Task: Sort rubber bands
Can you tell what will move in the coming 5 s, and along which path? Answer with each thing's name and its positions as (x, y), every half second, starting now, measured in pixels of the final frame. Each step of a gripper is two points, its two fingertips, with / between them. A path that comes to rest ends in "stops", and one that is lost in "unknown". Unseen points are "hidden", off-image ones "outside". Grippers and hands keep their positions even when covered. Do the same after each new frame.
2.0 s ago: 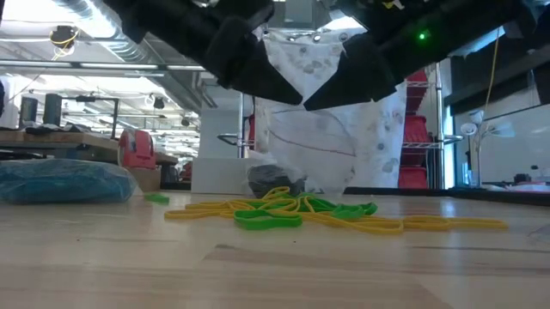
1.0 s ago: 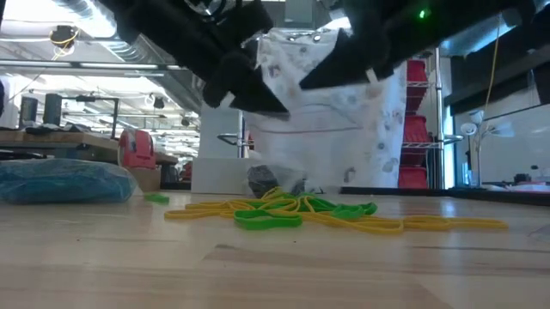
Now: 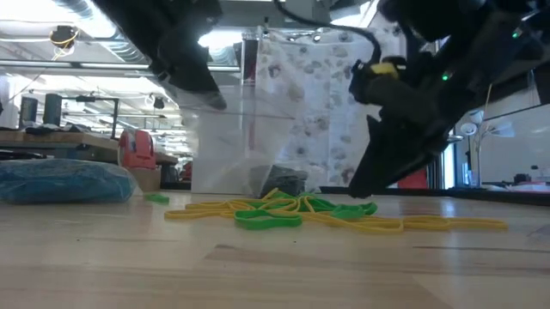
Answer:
clear zip bag: (238, 142) (240, 140) (241, 137) (241, 134) (242, 133) (244, 130) (247, 128) (250, 125) (253, 124) stops
green rubber band: (354, 209) (361, 209) (366, 209) (366, 209) (356, 183) (331, 117) (306, 51) (279, 39) (259, 70) (251, 112) (242, 154)
robot's left gripper: (224, 105)/(224, 105) (226, 107)/(226, 107) (224, 102)/(224, 102) (225, 97)/(225, 97) (227, 95)/(227, 95) (226, 94)/(226, 94) (226, 95)/(226, 95) (236, 85)/(236, 85) stops
robot's right gripper: (352, 194)/(359, 196) (354, 214)/(358, 214) (357, 139)/(357, 139) (353, 163)/(357, 165) (353, 214)/(358, 212) (363, 176)/(363, 176) (323, 43)/(323, 43) (261, 36)/(261, 36) (253, 49)/(254, 49) (290, 42)/(293, 46) (344, 165)/(347, 161)

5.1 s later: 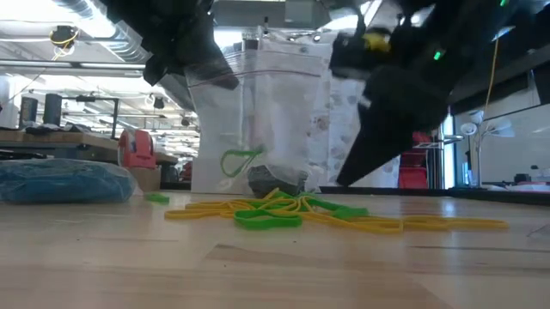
green rubber band: (241, 162) (241, 163) (240, 164) (240, 165) (239, 167) (239, 170) (241, 174) (242, 174) (241, 172) (246, 173) (247, 173)
green rubber band: (321, 204) (318, 204) (317, 204) (321, 193) (329, 175) (335, 160) (336, 155) (341, 126) (340, 122) (339, 124) (324, 89)
yellow rubber band: (288, 203) (288, 203) (288, 203) (290, 202) (294, 201) (298, 201) (306, 202) stops
robot's left gripper: (236, 86)/(236, 86) (236, 86)/(236, 86) (236, 86)/(236, 86) (236, 92)/(236, 92) (235, 92)/(235, 92) (235, 92)/(235, 92) (236, 94)/(236, 94) (237, 97)/(237, 97) stops
robot's right gripper: (340, 183)/(343, 180) (322, 212)/(326, 207) (323, 215)/(323, 214) (322, 212)/(322, 212) (334, 200)/(334, 200) (330, 162)/(330, 162) (336, 160)/(336, 160) (340, 122)/(340, 122) (340, 121)/(340, 121) (339, 121)/(339, 121) (327, 97)/(327, 97)

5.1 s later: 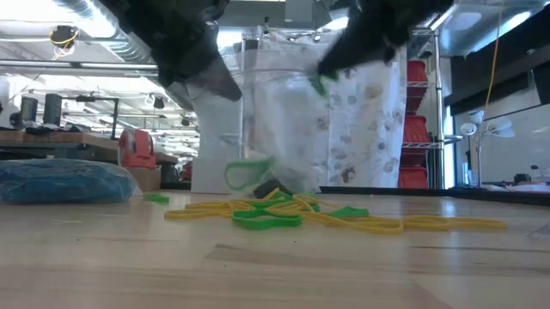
clear zip bag: (260, 124) (265, 123) (266, 124) (260, 129) (256, 133) (256, 133) (256, 133) (257, 134) (261, 135) (265, 135) (266, 134)
green rubber band: (321, 82) (288, 59) (266, 66) (258, 119) (252, 161) (251, 161) (249, 162) (248, 164) (249, 166) (256, 164) (257, 166)
green rubber band: (348, 213) (348, 213) (348, 213) (348, 213) (348, 213) (346, 212) (322, 100) (298, 32) (274, 48) (275, 67) (275, 97)
robot's left gripper: (239, 98)/(239, 98) (242, 98)/(242, 98) (248, 94)/(248, 94) (240, 103)/(240, 103) (239, 104)/(239, 104) (239, 104)/(239, 104) (238, 104)/(238, 104) (238, 104)/(238, 104) (242, 102)/(242, 102) (251, 100)/(251, 100) (251, 104)/(251, 104)
robot's right gripper: (316, 76)/(316, 76) (283, 15)/(283, 15) (275, 56)/(277, 60) (306, 57)/(305, 65) (362, 178)/(360, 180) (350, 218)/(350, 218) (337, 132)/(337, 132) (288, 11)/(288, 11) (271, 36)/(271, 36) (276, 57)/(276, 57) (273, 64)/(275, 63)

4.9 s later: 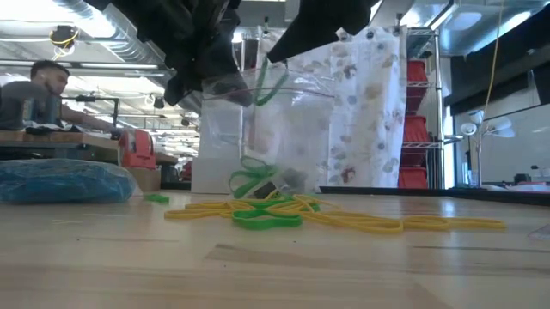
clear zip bag: (266, 134) (266, 132) (241, 114) (204, 128) (205, 130) (217, 126) (242, 120) (252, 118) (250, 121) (219, 113) (200, 108)
green rubber band: (252, 181) (253, 180) (225, 151) (184, 163) (185, 167) (198, 165) (228, 164) (241, 165) (235, 166) (205, 149) (186, 143)
green rubber band: (257, 167) (258, 164) (229, 140) (188, 151) (192, 153) (203, 150) (231, 147) (244, 147) (239, 151) (205, 139) (185, 134)
green rubber band: (271, 82) (293, 153) (262, 143) (221, 159) (225, 162) (239, 158) (271, 153) (283, 154) (277, 158) (242, 146) (221, 140)
green rubber band: (305, 200) (305, 200) (305, 200) (305, 200) (305, 200) (296, 116) (271, 42) (257, 36) (263, 110) (240, 145) (224, 139)
robot's left gripper: (251, 104)/(251, 104) (251, 103)/(251, 103) (226, 83)/(226, 83) (192, 95)/(192, 95) (196, 98)/(196, 98) (197, 92)/(197, 92) (229, 89)/(229, 89) (234, 86)/(234, 86) (235, 87)/(235, 87) (208, 76)/(208, 76) (187, 76)/(187, 76)
robot's right gripper: (271, 60)/(271, 59) (289, 29)/(292, 36) (338, 105)/(339, 104) (313, 178)/(316, 177) (314, 204)/(315, 201) (321, 133)/(321, 133) outside (269, 29)/(270, 29) (274, 40)/(275, 40) (313, 49)/(312, 51) (304, 143)/(309, 145)

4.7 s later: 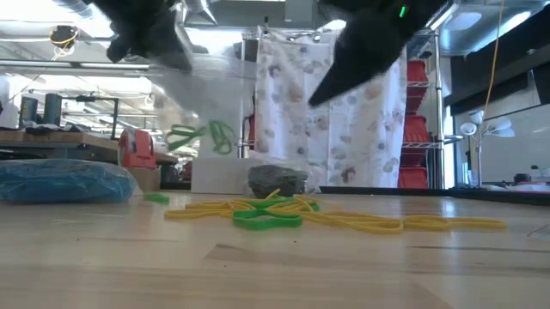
clear zip bag: (199, 106) (200, 110) (200, 110) (200, 109) (222, 108) (241, 106) (244, 103) (234, 116) (220, 115) (205, 111) (202, 109)
green rubber band: (186, 138) (186, 146) (185, 144) (186, 146) (209, 150) (230, 153) (235, 151) (220, 160) (207, 156) (193, 150) (192, 149)
green rubber band: (185, 130) (186, 136) (184, 136) (186, 136) (208, 138) (228, 140) (232, 137) (216, 151) (202, 147) (189, 140) (187, 138)
green rubber band: (220, 137) (222, 142) (221, 142) (222, 142) (248, 141) (271, 140) (275, 137) (261, 154) (245, 152) (230, 144) (227, 142)
green rubber band: (223, 137) (225, 141) (225, 142) (226, 141) (252, 140) (275, 140) (279, 137) (264, 151) (249, 148) (234, 142) (232, 141)
green rubber band: (280, 197) (280, 197) (280, 197) (279, 178) (267, 87) (256, 11) (252, 34) (228, 119) (212, 140) (197, 145) (194, 146)
robot's left gripper: (192, 71)/(192, 71) (187, 76)/(187, 76) (188, 76)/(188, 76) (188, 76)/(188, 76) (193, 82)/(193, 82) (223, 73)/(223, 73) (226, 71)/(226, 71) (221, 80)/(221, 80) (191, 82)/(191, 82) (190, 74)/(190, 74) (190, 75)/(190, 75)
robot's right gripper: (310, 105)/(311, 105) (298, 166)/(304, 166) (280, 203)/(286, 200) (290, 177)/(291, 177) (276, 50)/(276, 50) outside (242, 21)/(242, 21) (272, 8)/(276, 3) (314, 121)/(315, 118) (318, 167)/(317, 167) (309, 206)/(308, 204)

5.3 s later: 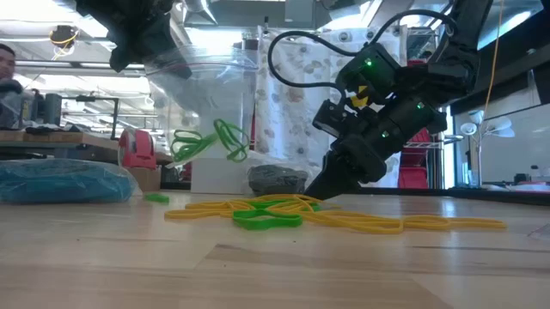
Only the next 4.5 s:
clear zip bag: (203, 108) (203, 108) (227, 107) (247, 106) (251, 108) (244, 122) (229, 118) (223, 117) stops
green rubber band: (193, 149) (193, 149) (217, 150) (237, 152) (242, 153) (228, 163) (214, 157) (211, 155) stops
green rubber band: (188, 137) (188, 137) (213, 140) (233, 142) (239, 143) (224, 156) (210, 150) (206, 148) stops
green rubber band: (229, 141) (229, 142) (254, 142) (274, 142) (279, 144) (266, 160) (250, 154) (247, 151) stops
green rubber band: (235, 139) (235, 140) (258, 140) (278, 141) (284, 142) (269, 157) (255, 152) (251, 149) stops
green rubber band: (196, 145) (196, 145) (219, 147) (239, 149) (245, 149) (230, 159) (216, 154) (213, 152) stops
green rubber band: (297, 203) (304, 181) (298, 82) (287, 11) (253, 42) (251, 119) (241, 127) (238, 124) (241, 144) (242, 144)
yellow rubber band: (309, 203) (309, 197) (316, 201) (321, 204) (321, 204) (321, 204) (321, 204) (321, 204) (371, 198) (407, 210)
robot's left gripper: (190, 75)/(190, 75) (190, 75)/(190, 75) (205, 85)/(205, 85) (233, 72)/(233, 72) (236, 76)/(236, 76) (228, 86)/(228, 86) (216, 83)/(216, 83) (210, 81)/(210, 81) stops
robot's right gripper: (304, 211)/(304, 210) (322, 176)/(322, 176) (318, 57)/(318, 57) outside (276, 46)/(276, 46) (286, 32)/(287, 36) (334, 118)/(330, 118) (321, 181)/(324, 180) (407, 217)/(399, 217) (345, 142)/(344, 145)

